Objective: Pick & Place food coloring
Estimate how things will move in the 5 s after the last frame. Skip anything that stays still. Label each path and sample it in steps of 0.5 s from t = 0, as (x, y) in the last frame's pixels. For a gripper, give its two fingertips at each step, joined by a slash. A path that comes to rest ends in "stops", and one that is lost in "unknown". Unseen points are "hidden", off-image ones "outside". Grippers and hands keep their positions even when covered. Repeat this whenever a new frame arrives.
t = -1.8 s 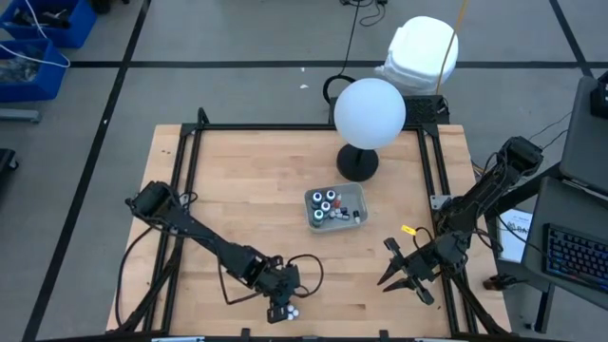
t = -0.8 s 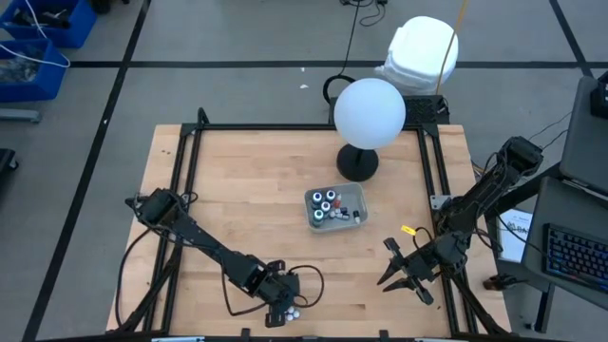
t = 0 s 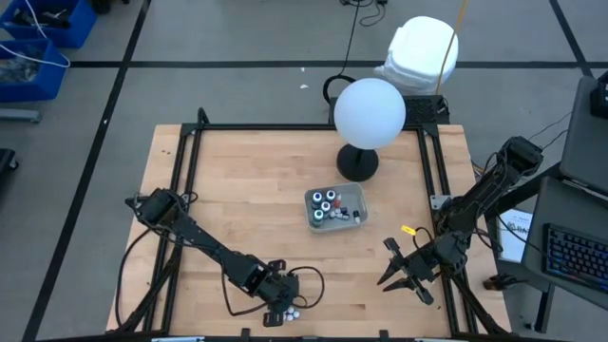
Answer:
robot's left gripper: (289, 297)/(289, 302) (296, 276)/(295, 281) (345, 212)/(344, 217) (349, 198)/(348, 202) (350, 196)/(349, 200) (352, 195)/(351, 202) (360, 182)/(357, 193) (296, 223)/(295, 233) (291, 300)/(290, 317) (280, 303)/(284, 320) (282, 309)/(286, 326)
robot's right gripper: (381, 291)/(378, 286) (381, 291)/(377, 285) (380, 290)/(377, 284) (377, 285)/(374, 280) (372, 279)/(369, 274) stops

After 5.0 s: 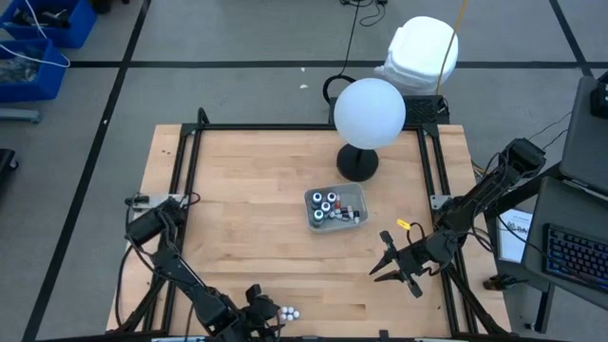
robot's left gripper: (282, 309)/(286, 326) (283, 304)/(288, 320) (282, 303)/(286, 319) (280, 301)/(285, 316) (282, 309)/(284, 315) (275, 319)/(276, 324) (276, 266)/(277, 271) (337, 209)/(337, 213) (354, 210)/(354, 215) stops

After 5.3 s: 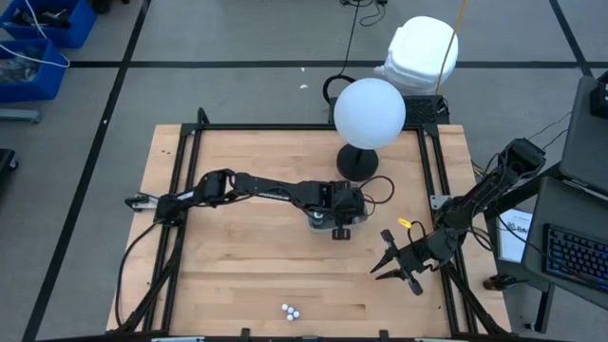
robot's left gripper: (353, 211)/(353, 215) (352, 210)/(352, 214) (352, 211)/(352, 216) (353, 210)/(353, 218) (308, 223)/(308, 224) (266, 259)/(266, 259) (258, 252)/(258, 252) (256, 236)/(256, 236) (256, 236)/(256, 237) (256, 236)/(256, 238) (256, 240)/(256, 241)
robot's right gripper: (374, 279)/(371, 273) (374, 279)/(371, 274) (374, 279)/(371, 274) (374, 279)/(371, 274) (374, 279)/(371, 274) (374, 279)/(371, 274) (370, 274)/(367, 268) (362, 269)/(362, 269) (326, 282)/(326, 282) (302, 307)/(302, 307) (294, 318)/(294, 308)

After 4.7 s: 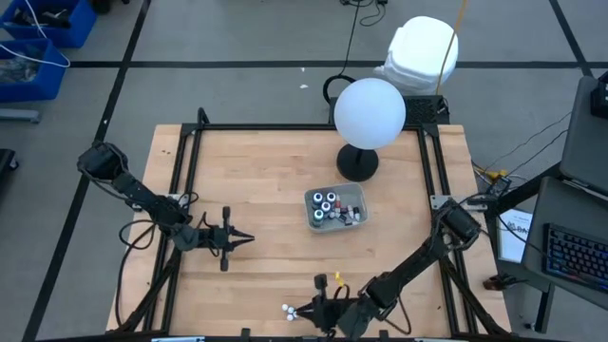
small white-capped food coloring bottle: (296, 314) (296, 314) (296, 314) (296, 314) (296, 314) (296, 313) (295, 312) (295, 312) (296, 311) (299, 307) (306, 293)
robot's right gripper: (295, 310)/(295, 309) (295, 320)/(294, 306) (297, 319)/(296, 305) (295, 319)/(294, 306) (296, 318)/(295, 306) (295, 315)/(294, 304) (295, 314)/(294, 308) (295, 313)/(295, 309) (295, 313)/(295, 311) (298, 303)/(298, 300) (304, 296)/(304, 293)

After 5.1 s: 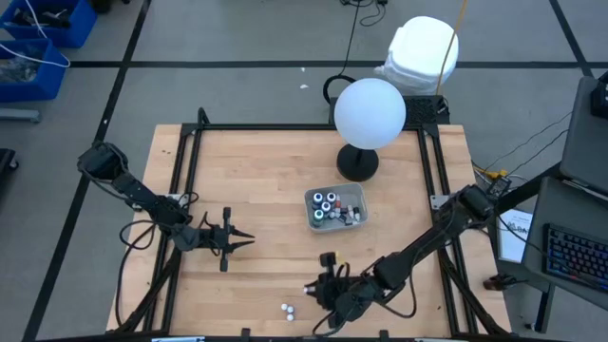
small white-capped food coloring bottle: (308, 290) (325, 267) (338, 248) (346, 213) (349, 197) (347, 197) (344, 197) (342, 198) stops
robot's left gripper: (256, 238)/(256, 242) (256, 238)/(256, 242) (256, 238)/(256, 242) (258, 234)/(257, 237) (259, 228)/(260, 231) stops
robot's right gripper: (306, 291)/(306, 288) (323, 268)/(323, 265) (337, 249)/(337, 246) (346, 209)/(347, 206) (348, 195)/(349, 192) (343, 197)/(344, 195) (341, 196)/(342, 193) (342, 200)/(343, 198) (343, 200)/(343, 197) (344, 197)/(345, 195) (342, 193)/(343, 191)

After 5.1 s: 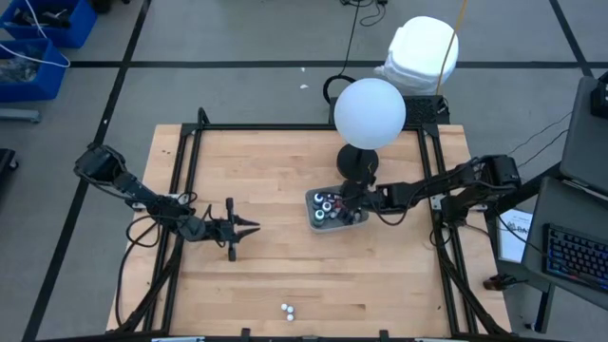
robot's right gripper: (340, 192)/(342, 190) (340, 193)/(341, 191) (342, 194)/(343, 192) (342, 194)/(344, 192) (342, 195)/(344, 192) (342, 197)/(344, 193) (341, 198)/(345, 192) (340, 198)/(342, 192) (352, 227)/(352, 227) (364, 231)/(364, 231) (365, 222)/(365, 222)

